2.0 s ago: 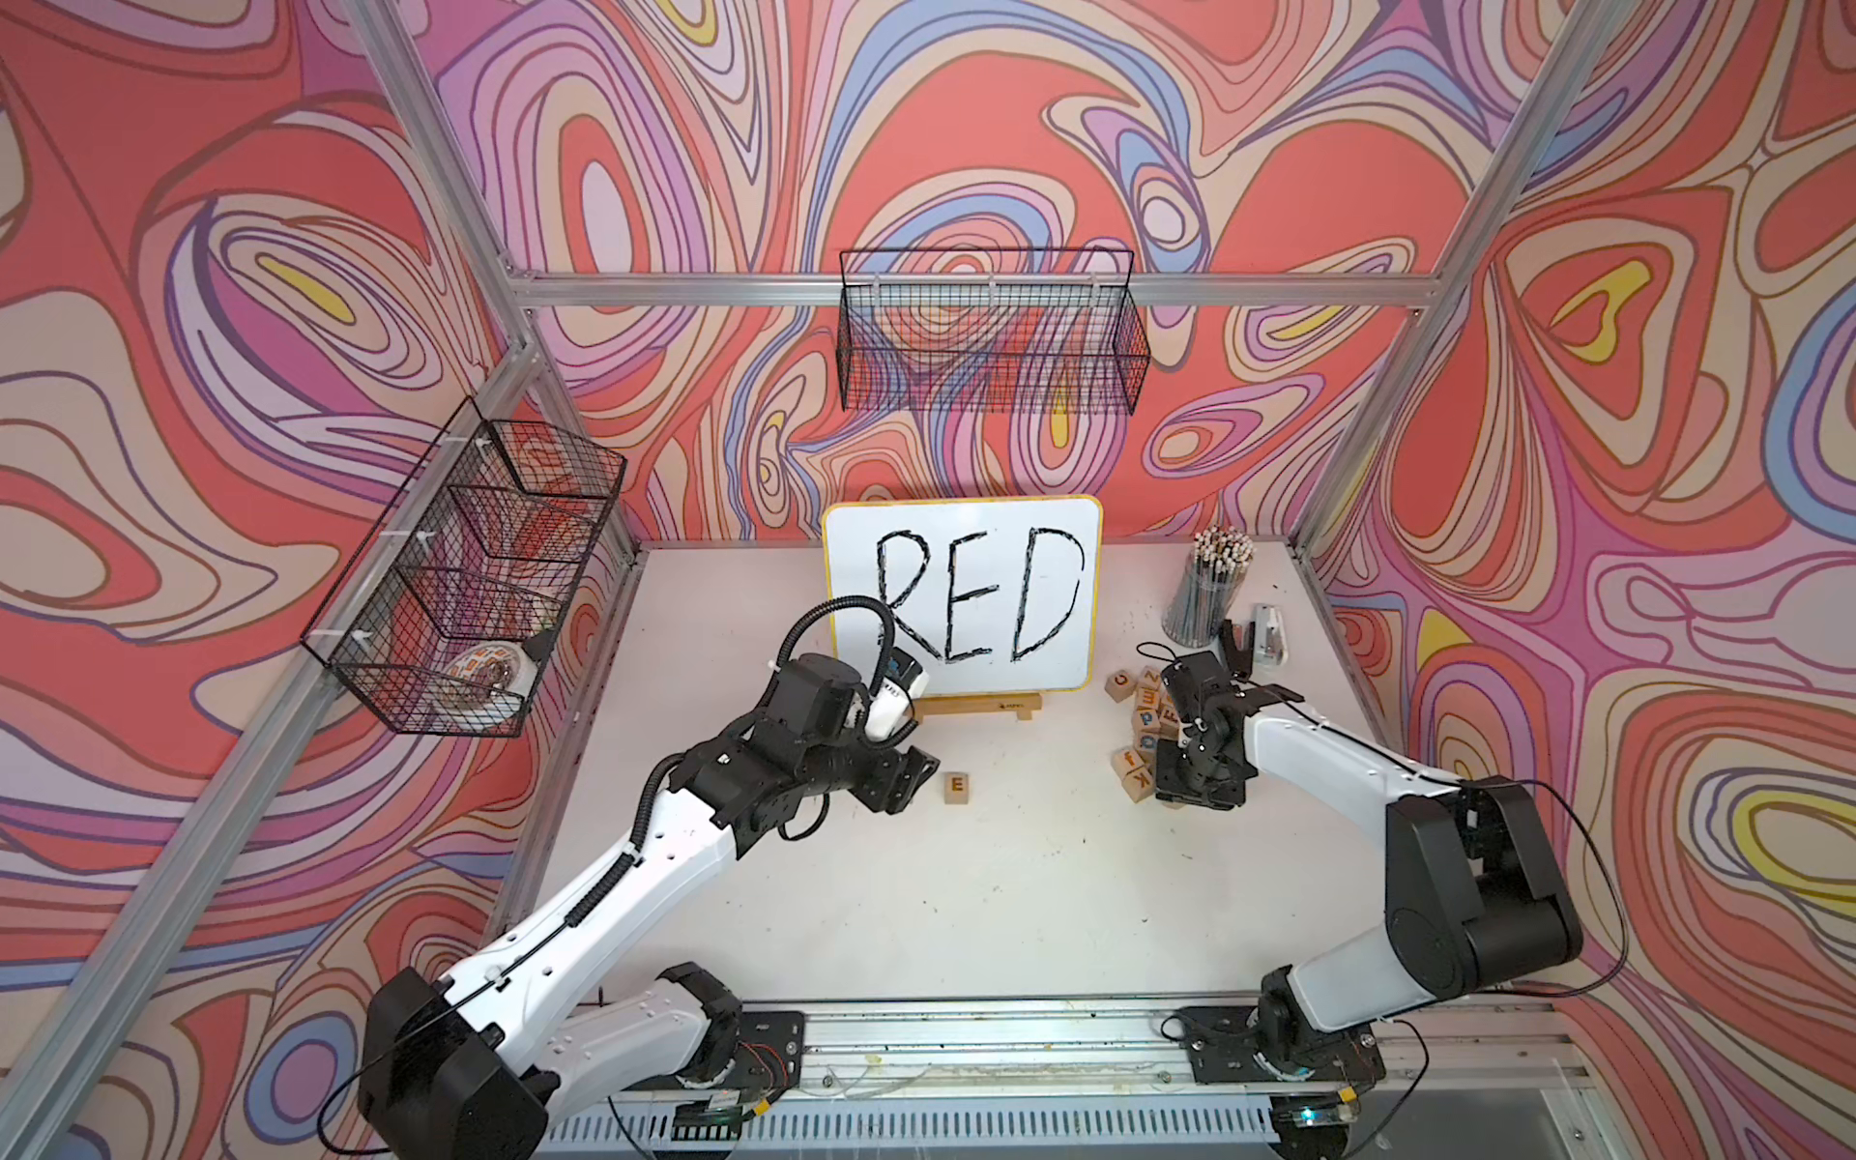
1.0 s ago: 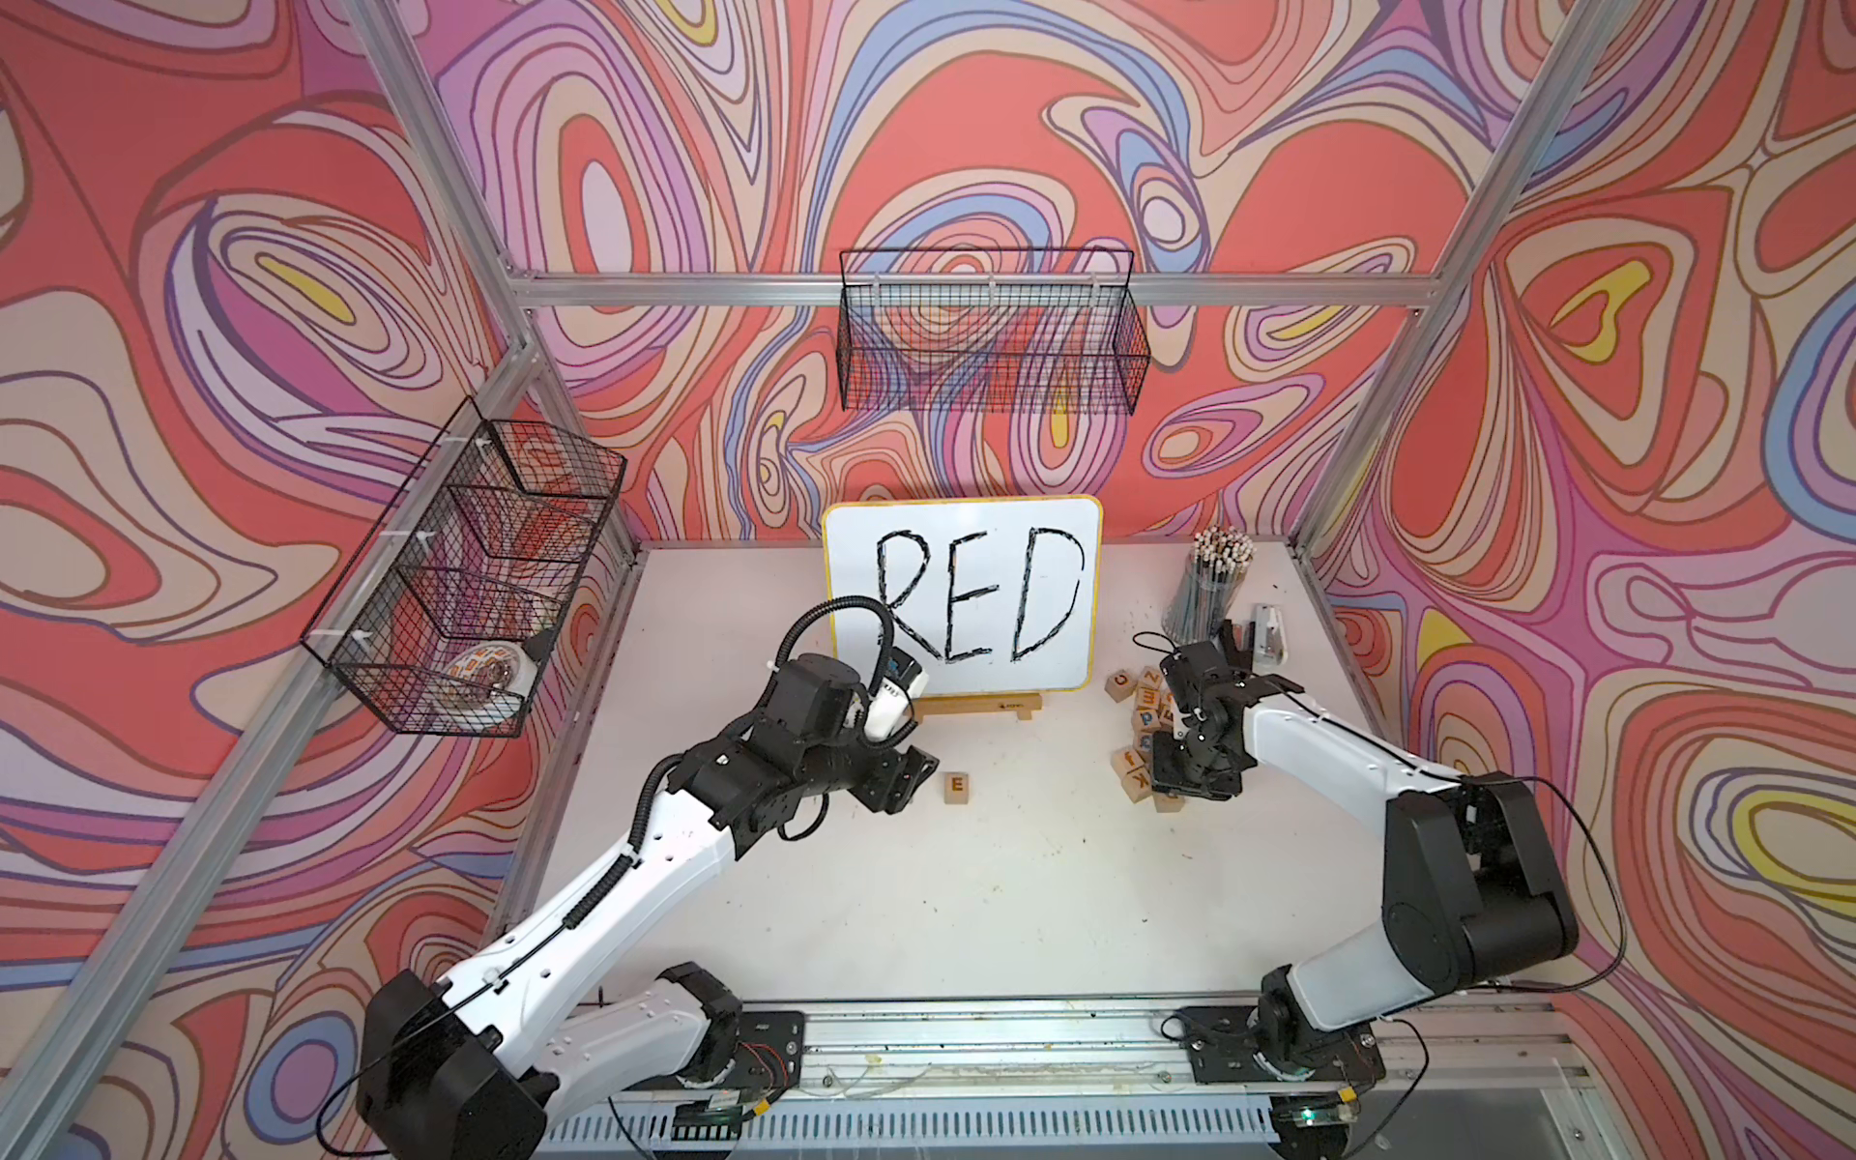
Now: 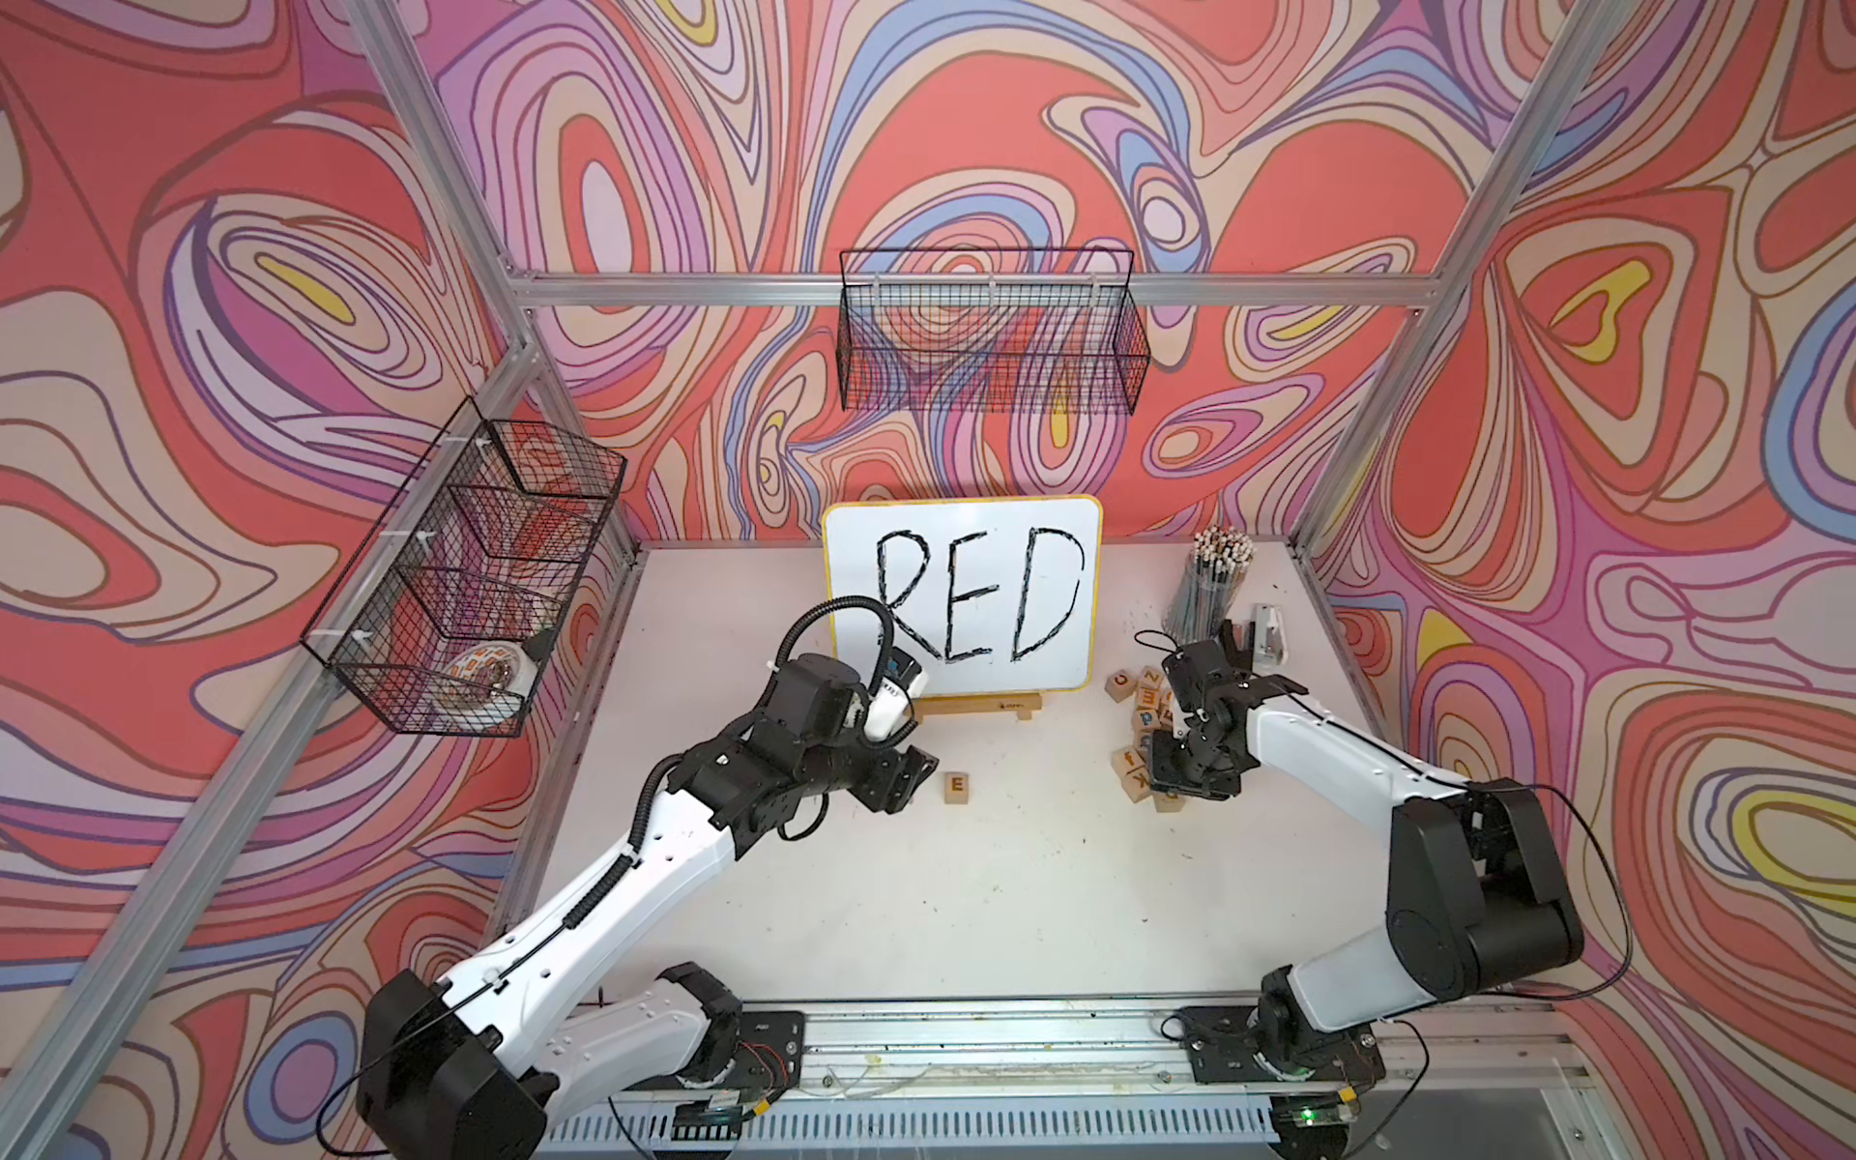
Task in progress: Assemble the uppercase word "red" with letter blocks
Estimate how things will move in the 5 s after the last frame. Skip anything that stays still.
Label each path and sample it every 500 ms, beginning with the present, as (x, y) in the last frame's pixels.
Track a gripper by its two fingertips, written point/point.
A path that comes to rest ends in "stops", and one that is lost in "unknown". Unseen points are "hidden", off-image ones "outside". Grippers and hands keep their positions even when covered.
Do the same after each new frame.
wooden letter D block: (1169, 795) (1169, 795) (1169, 795) (1169, 795) (1169, 792) hidden hidden hidden hidden (1027, 783) (1027, 783)
right gripper: (1154, 783)/(1192, 792) (1157, 789)/(1195, 797) (1154, 789)/(1189, 797) (1154, 786)/(1186, 795) (1131, 781)/(1160, 785) (1070, 778)/(1099, 771) (1033, 783)/(1060, 768) (1024, 783)/(1050, 768) stops

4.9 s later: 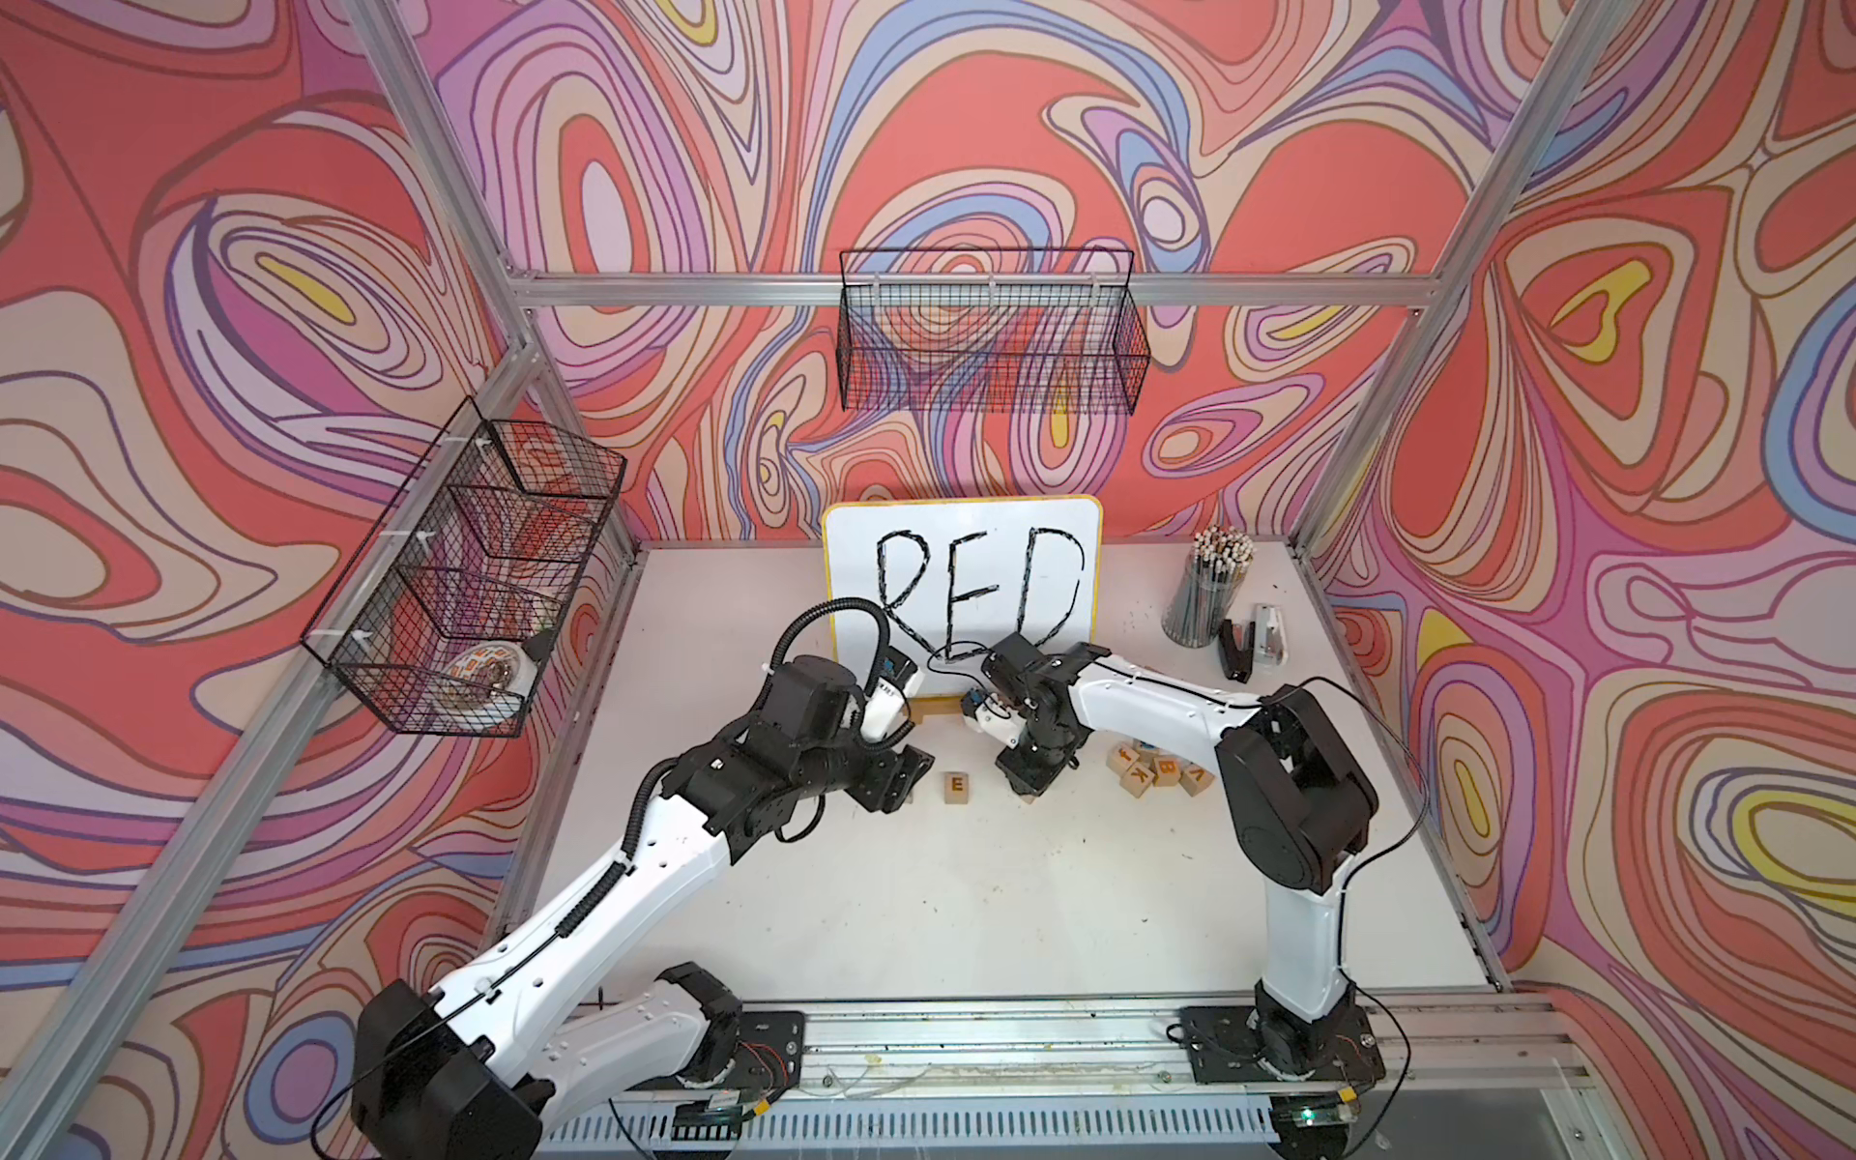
right gripper: (1015, 789)/(1041, 771) (1012, 789)/(1047, 768) (1032, 768)/(1070, 748) (1018, 771)/(1060, 783) (1009, 773)/(1054, 799) (1008, 776)/(1049, 800) (1011, 777)/(1045, 795) (1009, 783)/(1044, 789) stops

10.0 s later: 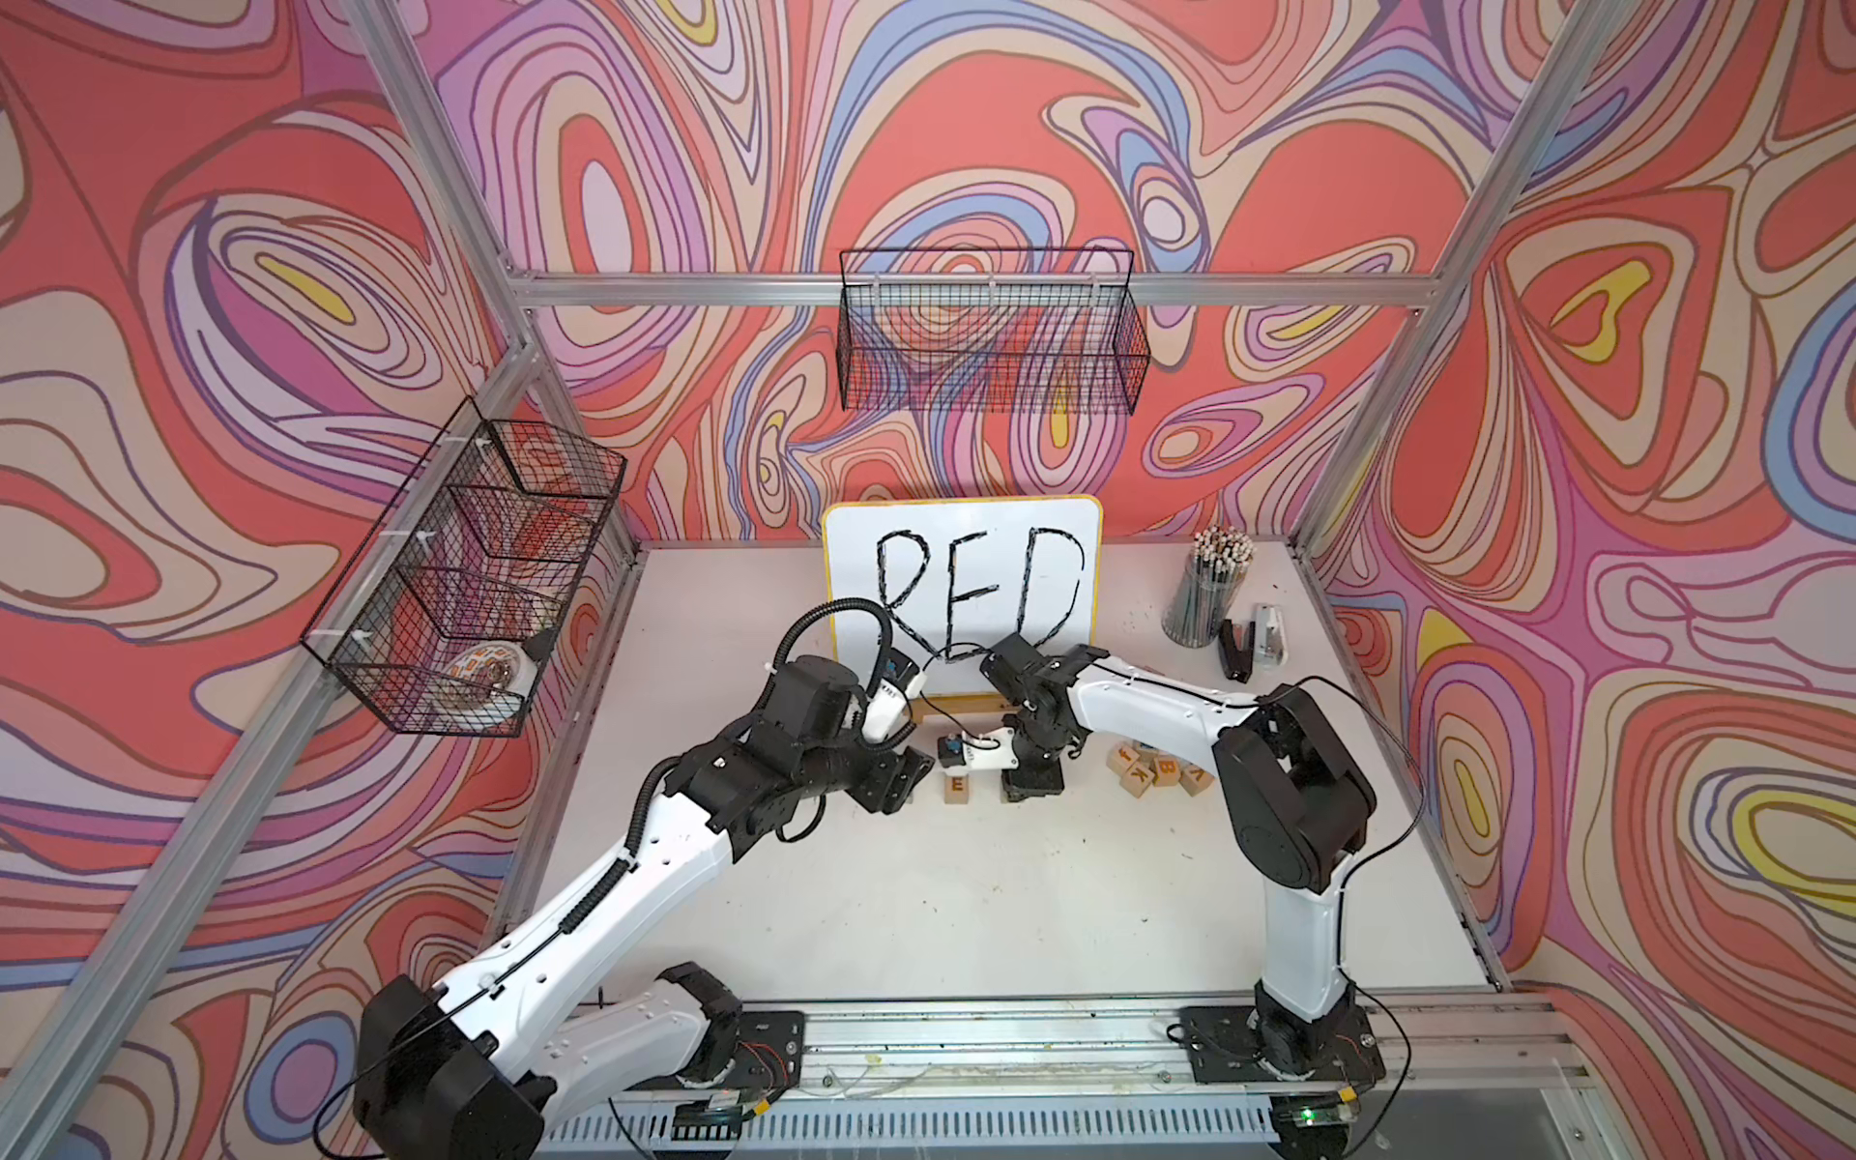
left gripper: (893, 803)/(925, 768) (893, 803)/(925, 768) (893, 803)/(925, 768) (893, 803)/(925, 768) (893, 803)/(924, 768) (890, 803)/(922, 768) (890, 803)/(922, 765) (886, 803)/(920, 763) (878, 803)/(914, 757) (836, 772)/(884, 745) (742, 735)/(825, 720)
right gripper: (1012, 797)/(1012, 771) (1012, 796)/(1012, 770) (1011, 795)/(1011, 768) (1009, 796)/(1009, 768) (1010, 799)/(1010, 767) (1012, 803)/(1012, 762) (1015, 796)/(1016, 756) (1027, 774)/(1034, 736) (1059, 759)/(1090, 721) (1132, 712)/(1197, 701) (1180, 683)/(1257, 693)

